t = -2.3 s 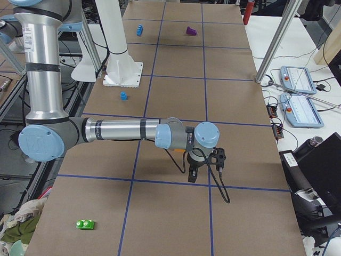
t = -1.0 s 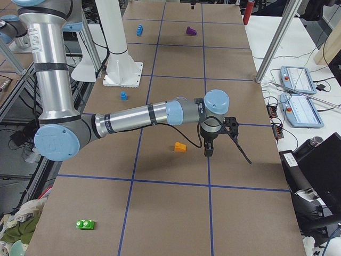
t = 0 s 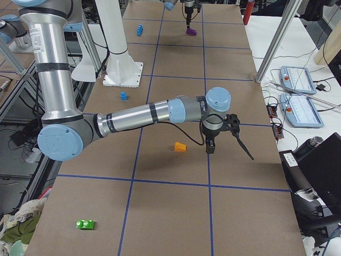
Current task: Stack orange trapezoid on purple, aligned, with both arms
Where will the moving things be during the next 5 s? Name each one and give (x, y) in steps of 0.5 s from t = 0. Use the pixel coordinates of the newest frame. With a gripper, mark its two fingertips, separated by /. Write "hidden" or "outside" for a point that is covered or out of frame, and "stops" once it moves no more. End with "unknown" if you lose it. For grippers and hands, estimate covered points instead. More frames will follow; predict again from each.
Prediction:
purple trapezoid block: (191, 31) (191, 31) (191, 31) (191, 31) (196, 42) (200, 52) (200, 64) (198, 74) (197, 75) stops
robot's left gripper: (188, 25)/(187, 30) (190, 28)/(188, 33) (190, 30)/(189, 34) (190, 33)/(189, 35) (198, 37)/(197, 39) (202, 51)/(200, 53) (201, 66)/(198, 68) (197, 74)/(194, 76) (196, 75)/(192, 78) (204, 67)/(197, 73) (210, 50)/(205, 57)
robot's right gripper: (206, 134)/(208, 151) (206, 134)/(208, 151) (206, 134)/(208, 151) (206, 134)/(208, 151) (206, 134)/(208, 151) (206, 132)/(208, 149) (207, 132)/(208, 149) (207, 132)/(208, 149) (207, 132)/(208, 149) (205, 129)/(207, 145) (198, 128)/(198, 143)

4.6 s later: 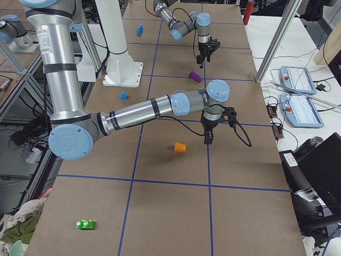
orange trapezoid block: (180, 147) (180, 147) (180, 147) (180, 147) (180, 147) (181, 147) (191, 132) (204, 101) (209, 78) (202, 69) (198, 65)
robot's left gripper: (207, 64)/(200, 70) (210, 48)/(204, 54) (209, 44)/(204, 51) (209, 44)/(204, 51) (209, 45)/(204, 51) (208, 45)/(203, 51) (208, 43)/(203, 49) (215, 30)/(210, 36) (215, 11)/(210, 16) (210, 4)/(206, 10) (209, 4)/(205, 10)
robot's right gripper: (205, 127)/(206, 143) (194, 130)/(194, 144) (185, 134)/(184, 148) (181, 138)/(180, 151) (180, 140)/(179, 152) (179, 145)/(179, 150) (191, 132)/(190, 138) (207, 103)/(206, 108) (209, 71)/(208, 75) (201, 61)/(198, 63) (196, 65)/(193, 67)

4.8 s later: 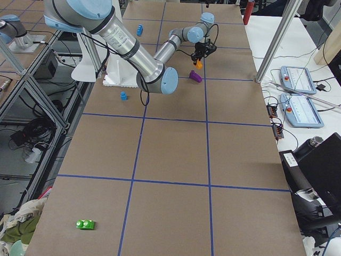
orange trapezoid block: (198, 64) (197, 66) (196, 68) (196, 69) (196, 70) (195, 70) (195, 71) stops
robot's right gripper: (198, 63)/(194, 65) (195, 66)/(192, 68) (194, 68)/(191, 69) (196, 68)/(192, 70) (195, 69)/(192, 71) (195, 69)/(192, 71) (194, 70)/(191, 72) stops

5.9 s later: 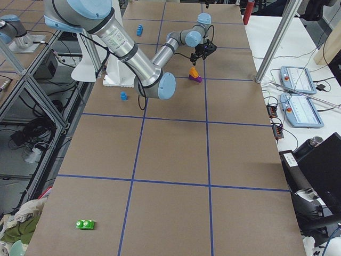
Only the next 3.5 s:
robot's left gripper: (209, 5)/(205, 10) (208, 3)/(204, 8) outside outside outside stops
robot's right gripper: (203, 59)/(194, 65) (206, 61)/(199, 70) (210, 99)/(209, 112) (199, 133)/(199, 148) (194, 149)/(193, 166) (190, 159)/(189, 177) (191, 162)/(190, 181) (192, 163)/(190, 182)

